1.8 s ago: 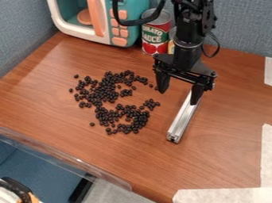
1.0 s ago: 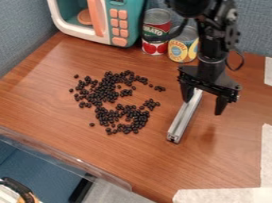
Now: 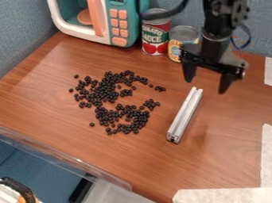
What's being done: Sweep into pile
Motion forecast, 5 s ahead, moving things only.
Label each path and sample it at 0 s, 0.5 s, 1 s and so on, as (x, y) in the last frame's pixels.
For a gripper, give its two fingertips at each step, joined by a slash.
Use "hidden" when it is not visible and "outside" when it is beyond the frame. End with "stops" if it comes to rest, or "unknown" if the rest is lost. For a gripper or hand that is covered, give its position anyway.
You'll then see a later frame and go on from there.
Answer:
silver aluminum bar: (185, 115) (185, 115) (185, 115) (186, 115) (182, 116) (168, 114) (155, 109) (142, 103) (139, 100) (155, 108) (162, 116)
black beans: (116, 100) (116, 100) (116, 100) (116, 100) (116, 100) (115, 100) (113, 100) (111, 100) stops
black robot gripper: (189, 82)/(221, 93) (177, 99)/(207, 112) (175, 110)/(199, 122) (178, 117)/(193, 124) (175, 117)/(190, 123) (161, 115)/(175, 121) (148, 109)/(162, 116) (134, 104)/(148, 110) (132, 100)/(145, 107) (147, 108)/(160, 116) (153, 115)/(166, 124)

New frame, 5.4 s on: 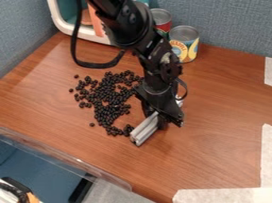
silver aluminum bar: (157, 121) (143, 111) (133, 106) (129, 103) (122, 89) (97, 83) (73, 77) (70, 76) (81, 78) (92, 79) (101, 81)
black robot gripper: (149, 119)/(162, 129) (136, 109)/(147, 119) (126, 104)/(137, 114) (123, 101)/(133, 111) (114, 88)/(126, 97) (89, 83)/(102, 90) (65, 77)/(78, 83) (62, 76)/(75, 81) (73, 78)/(86, 83) (84, 80)/(97, 86) (93, 82)/(106, 88)

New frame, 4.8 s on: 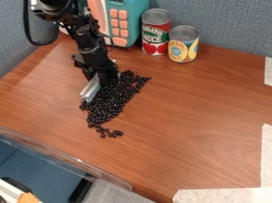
silver aluminum bar: (99, 81) (104, 82) (102, 82) (91, 79) (71, 89) (64, 101) (68, 121) (83, 120) (95, 115) (100, 107) (101, 98)
black beans: (113, 100) (115, 100) (116, 101) (116, 101) (116, 101) (116, 101) (116, 101) (119, 101) (122, 100) (124, 99) (125, 99)
black robot gripper: (91, 81)/(104, 87) (97, 83)/(110, 89) (94, 82)/(108, 88) (84, 79)/(97, 85) (63, 89)/(77, 94) (56, 102)/(70, 106) (59, 125)/(76, 125) (76, 127)/(92, 124) (88, 123)/(104, 118) (92, 115)/(108, 111) (93, 105)/(109, 102)

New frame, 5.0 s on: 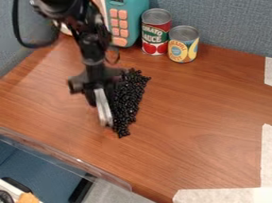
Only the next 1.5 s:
silver aluminum bar: (101, 98) (86, 79) (68, 83) (67, 80)
black robot gripper: (93, 105)/(109, 102) (78, 85)/(94, 85) (60, 85)/(74, 89) (57, 80)/(78, 87)

